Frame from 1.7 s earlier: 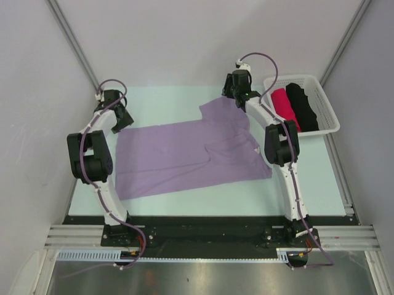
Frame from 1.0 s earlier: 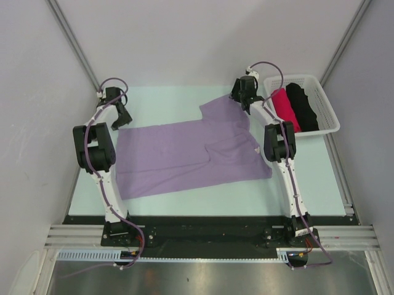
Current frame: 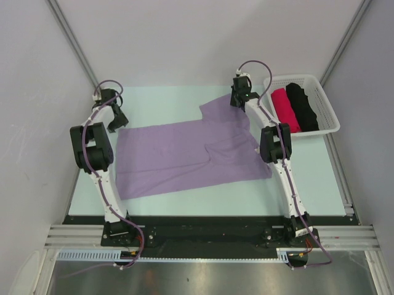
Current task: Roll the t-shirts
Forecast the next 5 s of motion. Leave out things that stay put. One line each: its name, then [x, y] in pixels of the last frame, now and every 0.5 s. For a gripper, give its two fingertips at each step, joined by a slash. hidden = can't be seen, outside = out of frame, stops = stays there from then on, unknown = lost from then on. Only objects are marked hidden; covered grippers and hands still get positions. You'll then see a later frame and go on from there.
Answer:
purple t-shirt: [194, 152] [194, 152] [194, 152] [193, 152] [193, 155] [194, 163] stops
robot's left gripper: [115, 131]/[123, 126] [118, 131]/[123, 128] [120, 129]/[120, 129] [119, 127]/[119, 127] [114, 131]/[114, 131] [112, 157]/[112, 157] [112, 164]/[112, 164] [111, 163]/[111, 163] [111, 164]/[111, 164] [110, 161]/[120, 150] [134, 157]/[146, 149]
robot's right gripper: [234, 103]/[236, 103] [233, 103]/[233, 103] [233, 103]/[233, 103] [239, 101]/[239, 101] [245, 103]/[245, 103] [247, 133]/[247, 133] [251, 137]/[251, 137] [251, 139]/[251, 139] [254, 144]/[254, 144] [242, 144]/[253, 145] [220, 136]/[231, 135]

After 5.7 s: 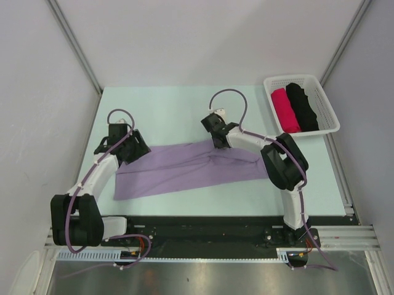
robot's left gripper: [138, 157]/[150, 150] [143, 159]/[155, 152] [167, 165]/[178, 162] [206, 159]/[217, 160] [216, 166]/[224, 167] [219, 168]/[219, 168] [213, 171]/[218, 172] [200, 153]/[208, 153] [191, 153]/[196, 152] [190, 154]/[196, 153] [189, 155]/[193, 155]
robot's right gripper: [224, 143]/[224, 143] [220, 155]/[220, 155] [218, 163]/[226, 162] [246, 143]/[254, 144] [243, 143]/[250, 143] [248, 147]/[248, 147] [248, 168]/[250, 168] [248, 134]/[257, 137] [249, 128]/[254, 129] [249, 129]/[251, 130] [257, 128]/[257, 128]

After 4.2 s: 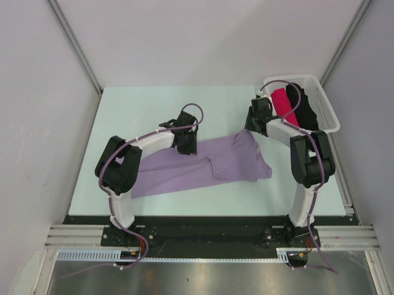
purple t-shirt: [195, 165] [196, 165] [196, 164] [195, 165] [195, 164] [196, 163] [198, 157] [203, 145] [205, 140] stops
robot's left gripper: [190, 153]/[196, 153] [189, 155]/[194, 155] [189, 155]/[193, 154] [185, 148]/[195, 148] [180, 156]/[191, 155] [171, 156]/[182, 154] [168, 153]/[179, 149] [171, 151]/[181, 146] [155, 156]/[164, 149] [133, 162]/[138, 157] [137, 165]/[141, 160]
robot's right gripper: [248, 126]/[252, 127] [252, 131]/[252, 131] [260, 126]/[260, 126] [254, 130]/[268, 135] [253, 143]/[266, 147] [256, 149]/[258, 149] [251, 129]/[251, 129] [247, 100]/[247, 100] [237, 95]/[252, 89] [208, 113]/[218, 112] [176, 184]/[184, 180]

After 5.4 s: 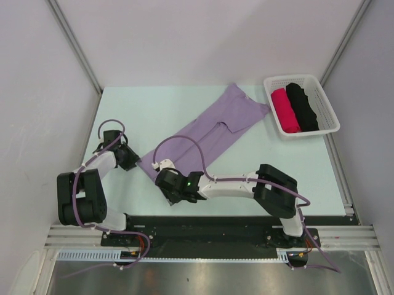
purple t-shirt: [205, 140] [205, 140] [202, 144] [200, 146] [203, 143] [205, 140] stops
robot's left gripper: [136, 165]/[140, 161] [136, 164]/[139, 161] [137, 164]/[137, 164] [132, 172]/[132, 172] [146, 156]/[146, 156] [153, 151]/[153, 151] [154, 150]/[154, 150] [156, 147]/[159, 145] [150, 147]/[156, 143] [155, 157]/[156, 156] [157, 159]/[158, 158]
robot's right gripper: [170, 198]/[177, 193] [167, 199]/[173, 194] [172, 198]/[172, 198] [169, 205]/[169, 205] [175, 190]/[175, 190] [186, 184]/[186, 184] [189, 180]/[189, 180] [188, 175]/[196, 172] [190, 177]/[195, 175] [194, 180]/[194, 180] [197, 180]/[199, 179]

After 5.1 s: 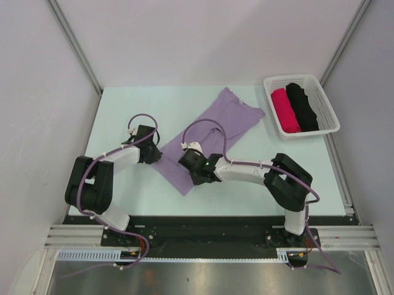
robot's left gripper: [157, 159]/[159, 158] [154, 157]/[156, 156] [148, 170]/[154, 164] [149, 167]/[153, 163] [148, 165]/[151, 162] [145, 166]/[150, 162] [143, 165]/[147, 161] [143, 164]/[147, 161] [145, 162]/[147, 160] [147, 153]/[147, 153] [153, 148]/[153, 148]
robot's right gripper: [197, 180]/[200, 178] [177, 171]/[179, 171] [177, 179]/[177, 178] [178, 178]/[179, 178] [186, 183]/[187, 183] [188, 185]/[190, 184] [180, 191]/[184, 187] [182, 194]/[186, 190] [184, 193]/[184, 192] [184, 190]/[184, 190] [187, 185]/[187, 185]

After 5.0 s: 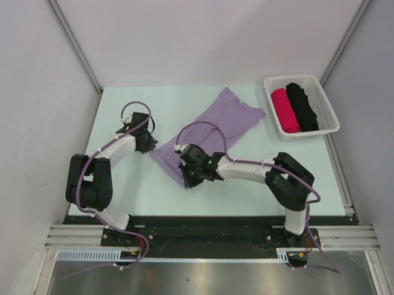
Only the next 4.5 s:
robot's left gripper: [152, 148]/[152, 148] [157, 146]/[157, 146] [157, 146]/[158, 146] [157, 140]/[159, 139] [167, 158]/[167, 158] [170, 160]/[170, 160] [165, 157]/[165, 157] [167, 162]/[167, 162] [169, 160]/[169, 160] [171, 159]/[171, 159]
robot's right gripper: [187, 185]/[187, 185] [193, 183]/[193, 183] [192, 182]/[192, 182] [192, 182]/[192, 182] [192, 182]/[192, 182] [192, 182]/[192, 182] [192, 182]/[192, 182] [192, 182]/[192, 182] [192, 184]/[201, 182] [186, 180]/[196, 173]

